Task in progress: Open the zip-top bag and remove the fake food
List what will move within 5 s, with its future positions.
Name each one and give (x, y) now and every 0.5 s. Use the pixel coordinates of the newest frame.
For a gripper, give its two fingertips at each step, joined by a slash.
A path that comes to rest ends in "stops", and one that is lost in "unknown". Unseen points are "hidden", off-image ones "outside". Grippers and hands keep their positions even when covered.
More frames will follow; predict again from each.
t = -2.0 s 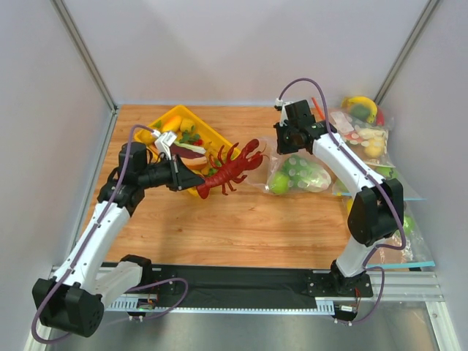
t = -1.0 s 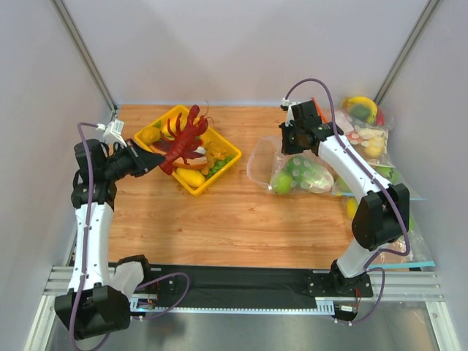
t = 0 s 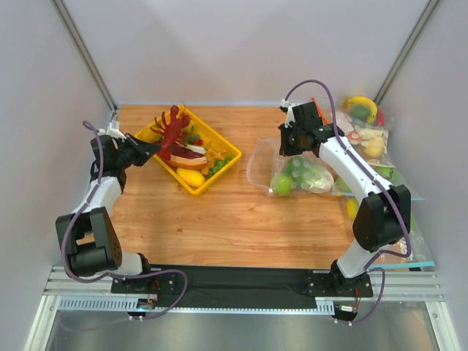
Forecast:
clear dotted zip-top bag: (289, 170) (289, 170) (289, 170) (290, 168) (287, 171) (284, 172) (278, 175) (281, 175) (284, 174) (286, 173) (287, 172)
green toy apple: (282, 184) (282, 184) (282, 184) (284, 183) (284, 186) (282, 187) (273, 189) (276, 187) (280, 184) (283, 182) (284, 181)
green and white toy lettuce: (309, 175) (309, 175) (309, 175) (310, 174) (309, 175) (304, 174) (293, 175) (295, 175) (297, 173) (300, 170) (301, 169)
robot's left gripper: (159, 147)/(159, 147) (161, 150)/(161, 149) (153, 165)/(161, 155) (141, 166)/(152, 156) (176, 144)/(191, 144) (245, 157)/(256, 164) (262, 169)/(271, 178) (265, 178)/(276, 187) (265, 175)/(281, 188) (273, 172)/(287, 182) (269, 172)/(284, 182)
robot's right gripper: (281, 152)/(282, 152) (282, 152)/(282, 152) (281, 152)/(281, 152) (280, 149)/(280, 149) (268, 153)/(268, 153) (261, 154)/(261, 154) (257, 154)/(257, 154) (260, 156)/(260, 156) stops

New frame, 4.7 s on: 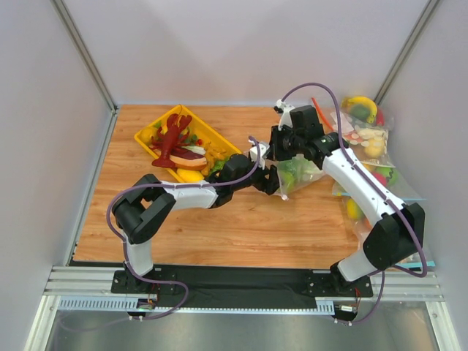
clear dotted zip-top bag: (287, 172) (287, 172) (287, 176) (289, 176) (288, 175) (288, 175) (282, 178) (279, 180) (276, 182) stops
green toy apple: (284, 181) (284, 181) (280, 187) (279, 189) (281, 189) (283, 190) (271, 192) (254, 193) (228, 183) (199, 151) (198, 122)
robot's left gripper: (271, 173)/(285, 183) (270, 172)/(284, 182) (263, 192)/(277, 201) (263, 194)/(276, 204) (268, 190)/(282, 199) (273, 188)/(285, 196) (262, 192)/(272, 199) (248, 195)/(258, 203) (216, 183)/(229, 190) (180, 152)/(196, 153) (187, 127)/(203, 128)
robot's right gripper: (263, 156)/(263, 156) (264, 156)/(266, 155) (276, 146)/(293, 144) (286, 163)/(300, 163) (286, 172)/(296, 173) (280, 177)/(289, 178) stops

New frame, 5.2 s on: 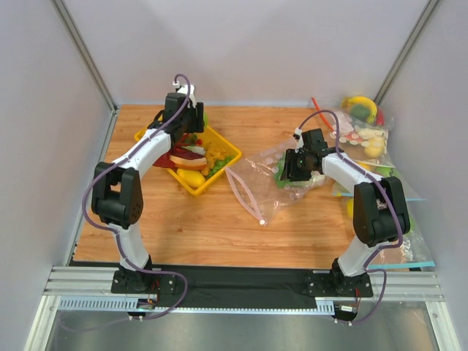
clear dotted zip-top bag: (273, 182) (273, 182) (273, 182) (272, 182) (273, 181) (275, 179) (277, 177) (274, 175) (264, 178) (264, 178) (269, 177)
green toy apple: (198, 121) (200, 132) (202, 137) stops
green and white toy lettuce: (300, 173) (300, 173) (300, 173) (298, 172) (300, 169) (302, 167) (303, 167) (299, 167) (280, 177) (277, 178) (282, 176)
robot's left gripper: (187, 123)/(202, 123) (189, 131)/(204, 131) (186, 131)/(207, 131) (187, 119)/(210, 122) (179, 151)/(202, 153) (177, 152)/(200, 154) (184, 157)/(207, 162) (213, 168)/(227, 177) (237, 173)/(246, 182) (247, 173)/(261, 185) (248, 175)/(263, 186)
robot's right gripper: (282, 178)/(290, 179) (282, 178)/(290, 179) (282, 178)/(290, 179) (271, 176)/(281, 176) (241, 190)/(252, 184) (245, 198)/(255, 191) (252, 188)/(252, 188) (251, 177)/(251, 177) (243, 174)/(243, 174) (248, 169)/(248, 169) (260, 155)/(278, 152)

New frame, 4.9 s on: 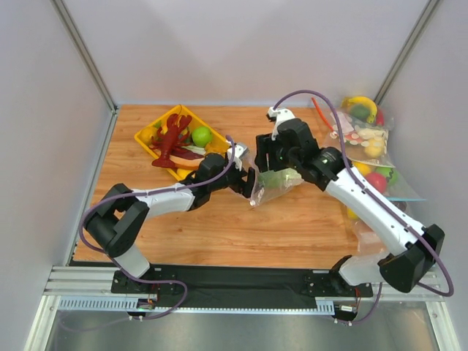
clear dotted zip-top bag: (268, 178) (276, 173) (278, 171) (276, 172) (269, 174) (264, 175) (263, 177) (263, 174) (265, 178) (270, 167) (276, 176)
green and white toy lettuce: (281, 176) (287, 172) (287, 171) (285, 173) (278, 176) (274, 178) (272, 178) (261, 174) (245, 180) (237, 181) (208, 192)
robot's left gripper: (248, 174)/(263, 185) (252, 172)/(267, 183) (256, 169)/(271, 180) (260, 174)/(269, 180) (259, 179)/(259, 179) (253, 181)/(253, 181) (252, 181)/(252, 181) (245, 172)/(245, 172) (233, 175)/(233, 175) (220, 183)/(220, 183) (205, 172)/(205, 172)
robot's right gripper: (256, 161)/(274, 156) (280, 153)/(294, 154) (278, 159)/(289, 161) (273, 162)/(284, 163) (275, 164)/(288, 165) (284, 168)/(299, 169) (285, 170)/(288, 171) (293, 167)/(293, 167) (299, 165)/(299, 165) (306, 149)/(306, 149) (310, 150)/(311, 150)

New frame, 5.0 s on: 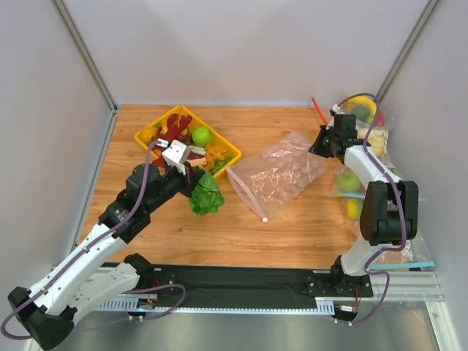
green and white toy lettuce: (205, 193) (199, 154) (207, 155) (209, 147) (211, 148) (211, 148) (216, 157) (218, 162) stops
robot's left gripper: (204, 170)/(204, 170) (197, 139)/(197, 139) (209, 137)/(209, 137) (208, 138)/(208, 138) (201, 142)/(207, 144) (192, 137)/(209, 145) (190, 133)/(209, 141) (209, 148)/(226, 159) (207, 152)/(225, 163) (206, 153)/(224, 164) (197, 141)/(219, 152)
robot's right gripper: (311, 150)/(311, 150) (302, 150)/(315, 154) (301, 149)/(314, 154) (301, 151)/(313, 155) (300, 151)/(313, 156) (300, 151)/(313, 156) (300, 151)/(313, 156) (300, 152)/(313, 156) (301, 152)/(313, 156) (307, 155)/(319, 159) (310, 142)/(329, 148)

